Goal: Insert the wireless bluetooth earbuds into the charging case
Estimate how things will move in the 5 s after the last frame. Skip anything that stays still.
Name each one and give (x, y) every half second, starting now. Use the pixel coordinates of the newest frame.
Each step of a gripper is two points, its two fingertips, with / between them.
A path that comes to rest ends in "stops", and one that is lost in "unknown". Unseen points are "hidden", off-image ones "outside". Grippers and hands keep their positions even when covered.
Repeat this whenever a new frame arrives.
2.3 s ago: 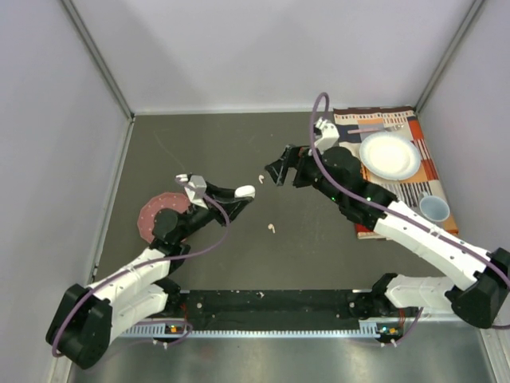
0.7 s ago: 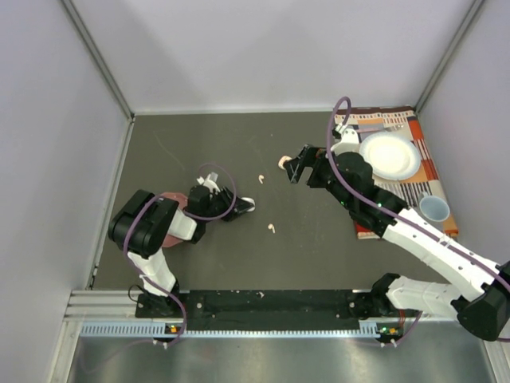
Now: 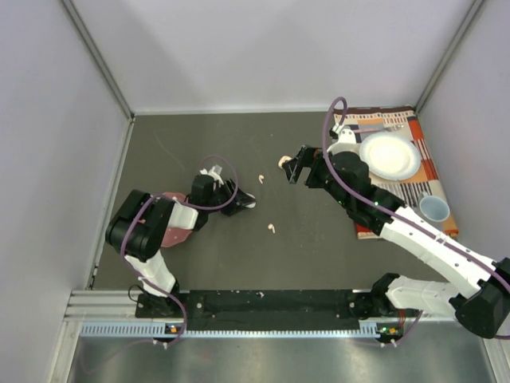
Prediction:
robot's left gripper: (248, 204)/(254, 199) (242, 206)/(250, 201) (221, 203)/(232, 199) (198, 184)/(212, 180) (186, 187)/(203, 182) (181, 191)/(201, 186) (180, 191)/(199, 185) (177, 191)/(197, 184) (178, 191)/(197, 184) (180, 190)/(201, 183) (199, 185)/(219, 186)
robot's right gripper: (285, 163)/(312, 164) (285, 163)/(312, 164) (289, 162)/(315, 164) (299, 172)/(325, 180) (280, 147)/(303, 159) (282, 150)/(303, 161) (280, 159)/(299, 168) (282, 159)/(296, 165) (286, 161)/(295, 165) (284, 162)/(293, 166) (281, 160)/(288, 166)

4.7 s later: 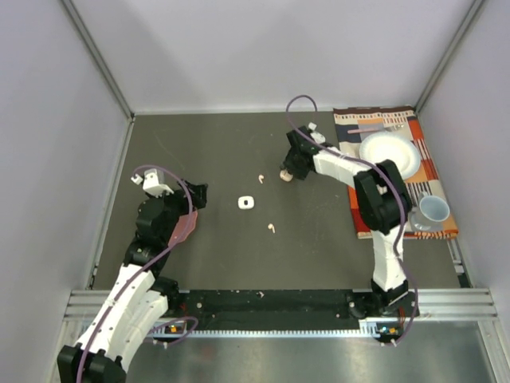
beige charging case: (287, 174) (284, 164) (267, 175) (263, 179) (258, 181) (255, 183) (253, 184) (253, 183) (252, 189) (253, 194) (254, 195)
robot's left gripper: (184, 190)/(205, 184) (207, 180)/(225, 186) (232, 179)/(248, 192) (240, 180)/(256, 193) (248, 182)/(262, 193) (253, 182)/(263, 190) (252, 181)/(262, 187) (254, 182)/(259, 186) (253, 189)/(257, 193) (255, 194)/(259, 199) (256, 193)/(260, 198)
robot's right gripper: (284, 169)/(293, 174) (282, 157)/(288, 164) (267, 166)/(272, 174) (264, 172)/(268, 180) (260, 172)/(264, 180) (257, 174)/(261, 182) (256, 175)/(260, 183) (255, 175)/(260, 182) (251, 176)/(263, 187) (252, 189)/(261, 195) (255, 189)/(262, 195)

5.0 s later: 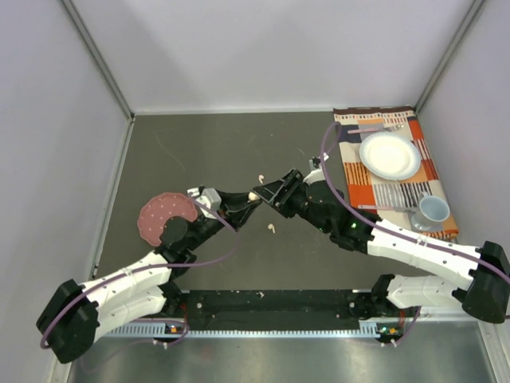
beige charging case: (254, 195) (253, 194) (251, 195) (251, 198) (250, 199) (249, 200) (247, 199) (245, 199) (245, 199) (245, 199) (244, 205)
robot's left gripper: (256, 193)/(260, 199) (254, 190)/(261, 198) (252, 189)/(259, 198) (254, 193)/(261, 201) (252, 198)/(258, 206) (252, 198)/(258, 207) (248, 195)/(255, 204) (248, 194)/(254, 202) (250, 195)/(254, 200) (248, 197)/(252, 203) (245, 204)/(249, 210)
robot's right gripper: (255, 189)/(262, 195) (254, 187)/(260, 195) (252, 187)/(257, 195) (252, 191)/(258, 198) (251, 191)/(257, 198) (250, 191)/(256, 198) (246, 192)/(252, 199) (246, 191)/(252, 198) (246, 191)/(252, 198) (250, 185)/(266, 195) (258, 194)/(277, 180)

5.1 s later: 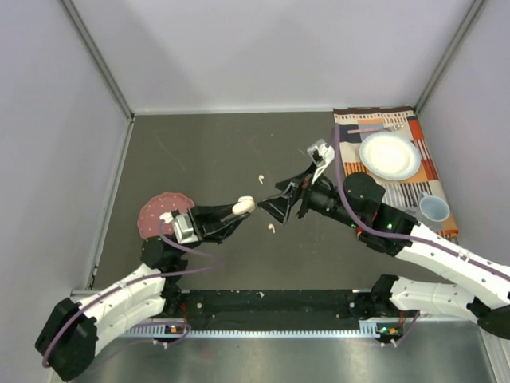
beige charging case: (244, 207) (251, 210) (252, 211) (252, 213) (251, 214) (242, 208) (231, 206) (224, 206) (222, 205) (216, 207) (217, 207)
robot's left gripper: (245, 204)/(248, 211) (254, 210)/(256, 216) (255, 211)/(256, 217) (255, 214)/(257, 220) (254, 216)/(256, 223) (245, 209)/(247, 216) (234, 207)/(238, 214) (228, 205)/(232, 212) (225, 205)/(229, 212) (220, 207)/(225, 214) (221, 207)/(225, 213)
robot's right gripper: (258, 200)/(276, 184) (254, 218)/(270, 197) (254, 214)/(273, 196) (253, 212)/(273, 194) (251, 203)/(272, 186) (269, 182)/(292, 170) (286, 182)/(307, 180) (280, 213)/(296, 208) (270, 224)/(282, 218) (267, 227)/(277, 221) (265, 228)/(274, 222)

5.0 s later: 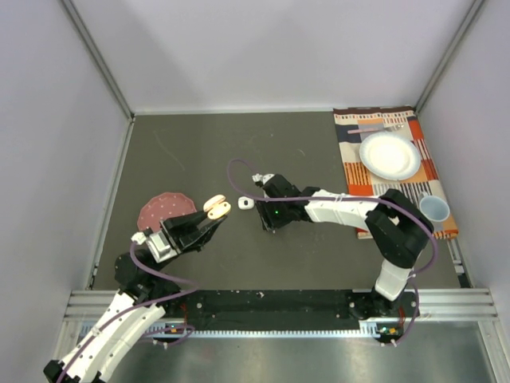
beige charging case: (217, 207) (217, 207) (218, 207) (219, 206) (220, 206) (220, 205) (219, 204) (220, 199) (228, 197) (235, 200) (237, 201)
beige earbud: (272, 228) (272, 228) (272, 228) (272, 228) (272, 228) hidden hidden hidden (282, 176) (267, 181) (247, 197)
robot's left gripper: (221, 207)/(225, 213) (222, 206)/(226, 213) (223, 206)/(227, 213) (224, 205)/(228, 212) (224, 205)/(228, 212) (224, 205)/(228, 212) (223, 204)/(228, 211) (221, 199)/(226, 206) (234, 198)/(238, 204) (239, 202)/(243, 208) (240, 203)/(243, 209)
robot's right gripper: (265, 228)/(274, 222) (265, 227)/(274, 222) (266, 227)/(274, 222) (267, 227)/(273, 223) (268, 226)/(273, 223) (269, 225)/(271, 224) (270, 215)/(272, 214) (286, 190)/(289, 189) (286, 175)/(289, 174) (268, 181)/(271, 179) (246, 197)/(249, 194)

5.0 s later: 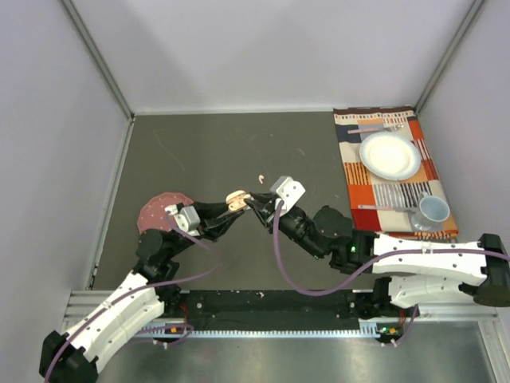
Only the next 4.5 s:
beige charging case: (237, 201) (236, 201) (236, 201) (235, 200) (232, 198) (232, 197) (231, 197) (231, 197) (229, 192) (227, 176)
beige earbud: (247, 197) (242, 198) (240, 198) (239, 198) (238, 198) (237, 197) (237, 198) (236, 198) (235, 194) (233, 177)
robot's left gripper: (240, 203)/(243, 209) (240, 203)/(243, 209) (239, 204)/(243, 210) (238, 202)/(241, 208) (236, 200)/(240, 206) (235, 199)/(239, 205) (235, 199)/(239, 205) (234, 199)/(238, 205) (232, 195)/(237, 200) (230, 178)/(234, 183)
robot's right gripper: (247, 196)/(249, 194) (242, 195)/(245, 193) (240, 196)/(243, 194) (241, 195)/(244, 192) (238, 197)/(241, 194) (235, 198)/(240, 193) (239, 196)/(252, 184) (250, 189)/(281, 173) (292, 147)/(322, 150) (285, 137)/(306, 150)

